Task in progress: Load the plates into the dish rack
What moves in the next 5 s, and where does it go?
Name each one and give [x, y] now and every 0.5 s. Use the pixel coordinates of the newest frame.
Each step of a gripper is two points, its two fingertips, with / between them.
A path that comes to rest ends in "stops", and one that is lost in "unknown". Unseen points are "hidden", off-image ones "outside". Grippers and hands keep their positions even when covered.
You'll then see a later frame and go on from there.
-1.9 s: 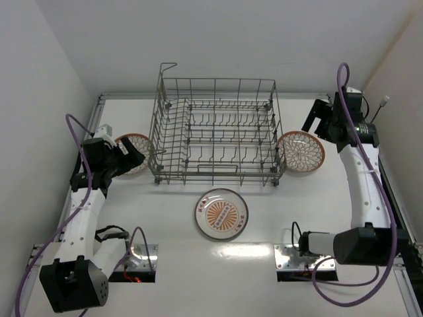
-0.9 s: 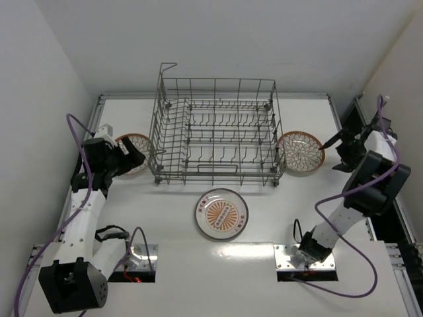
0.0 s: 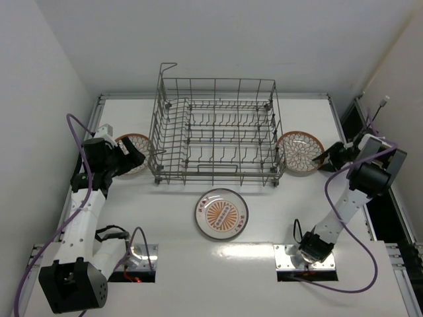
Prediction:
brown-rimmed floral plate: [300, 152] [319, 139] [334, 125] [305, 122] [280, 130] [277, 128] [275, 126] [269, 128] [266, 132] [264, 135] [261, 139]
robot's left gripper: [129, 163]/[145, 156] [131, 163]/[147, 157] [132, 164]/[148, 157] [135, 164]/[150, 158] stops
robot's right gripper: [314, 160]/[316, 166] [325, 158]/[325, 158] [348, 140]/[348, 140] [324, 133]/[324, 134] [301, 132]/[301, 132] [290, 125]/[290, 125] [292, 118]/[292, 118] [281, 122]/[281, 122] [279, 127]/[280, 127] [276, 136]/[277, 136] [266, 144]/[266, 144]

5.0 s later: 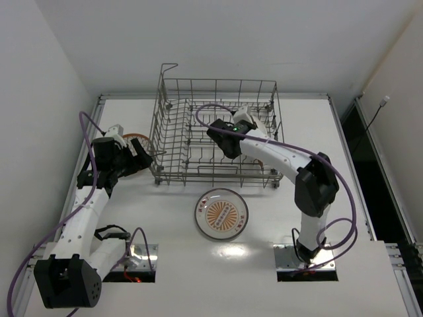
brown-rimmed floral plate: [131, 154] [131, 154] [131, 154] [131, 154] [131, 154] [131, 154] [131, 154] [123, 145] [102, 123] [110, 106] [157, 105]
robot's left gripper: [137, 165]/[153, 159] [137, 165]/[152, 159] [137, 165]/[152, 159] [137, 165]/[152, 159] [110, 170]/[127, 154] [127, 192]/[135, 171] [130, 178]/[134, 160] [128, 169]/[129, 169] [90, 151]/[90, 151] [108, 128]/[108, 127] [140, 124]/[140, 124]
robot's right gripper: [266, 144]/[266, 144] [258, 152]/[264, 151] [259, 133]/[268, 133] [268, 128]/[277, 128] [287, 130]/[301, 130] [281, 144]/[296, 142] [282, 147]/[297, 146] [283, 147]/[300, 146] [275, 150]/[296, 147] [249, 150]/[269, 142] [232, 127]/[248, 120]

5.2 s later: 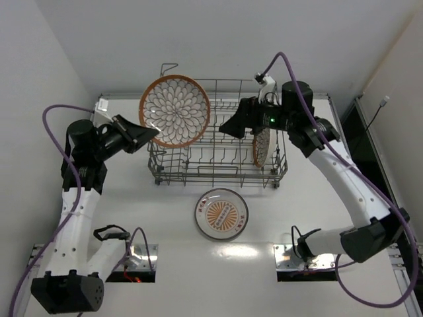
brown-rimmed floral plate: [174, 111] [206, 131] [212, 136] [211, 134] [213, 134] [218, 135] [228, 136] [259, 115] [273, 120] [258, 121] [260, 122]
robot's left gripper: [158, 131]/[158, 131] [191, 148]/[191, 148] [189, 142]/[189, 142] [188, 144]/[188, 144] [191, 144]/[192, 144] [196, 145]/[196, 145] [190, 139]/[200, 135] [160, 125]/[178, 120] [128, 139]/[148, 133] [126, 146]/[146, 140] [129, 148]/[148, 142]
robot's right gripper: [221, 128]/[234, 123] [222, 125]/[231, 122] [227, 131]/[236, 130] [239, 134]/[239, 134] [242, 132]/[242, 132] [243, 131]/[243, 131] [251, 131]/[251, 131] [285, 105]/[285, 105] [294, 110]/[294, 110] [280, 110]/[280, 110] [272, 113]/[272, 112]

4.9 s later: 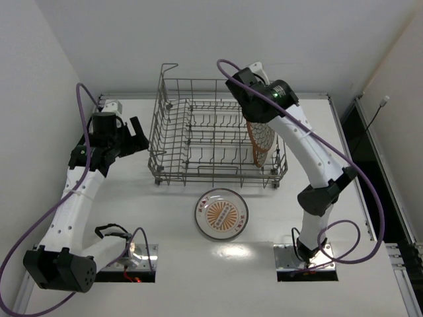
brown-rimmed floral plate: [260, 121] [257, 125] [255, 127] [253, 125] [249, 127] [255, 118] [254, 122] [251, 130] [251, 140] [252, 142] [253, 142]
robot's left gripper: [128, 147]/[148, 141] [131, 150]/[150, 144] [135, 151]/[153, 146] stops
robot's right gripper: [275, 111]/[275, 111] [267, 115]/[267, 115] [265, 116]/[266, 116] [264, 115]/[264, 115] [258, 123]/[259, 123] [269, 111]/[269, 111] [265, 112]/[265, 112] [261, 120]/[261, 120] [257, 132]/[257, 132] [250, 136]/[269, 130] [267, 138]/[297, 140]

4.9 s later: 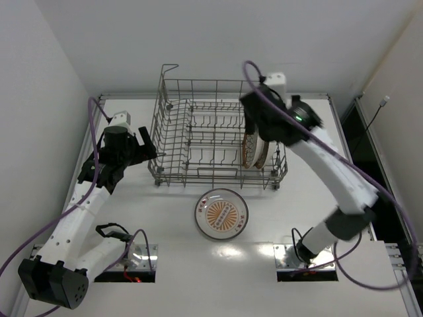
orange sunburst plate: [221, 214] [221, 214] [221, 214] [221, 214] [225, 215] [233, 211] [246, 196] [247, 151] [248, 120] [248, 122] [245, 122]
robot's left gripper: [135, 153]/[155, 148] [141, 152]/[161, 148] [155, 159]/[174, 159] [154, 158]/[173, 158] [152, 158]/[171, 157] [150, 157]/[170, 156] [149, 158]/[169, 156] [148, 157]/[168, 155] stops
robot's right gripper: [258, 123]/[288, 123] [251, 197]/[272, 198] [241, 214]/[252, 220] [238, 213]/[245, 219] [244, 219]/[244, 219] [257, 213]/[257, 213] [270, 198]/[270, 198] [280, 145]/[280, 145] [262, 113]/[262, 113] [263, 113]/[263, 113] [259, 114]/[259, 114]

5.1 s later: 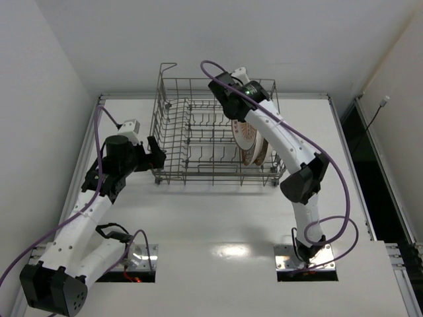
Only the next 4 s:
orange sunburst plate: [245, 122] [242, 115] [239, 119] [242, 118] [241, 124] [241, 131] [242, 138] stops
robot's right gripper: [258, 113]/[258, 113] [253, 108]/[253, 108] [247, 116]/[247, 116] [248, 111]/[248, 111] [247, 115]/[247, 115] [246, 122]/[246, 122] [245, 132]/[251, 130] [239, 125]/[266, 120] [251, 150]/[276, 141]

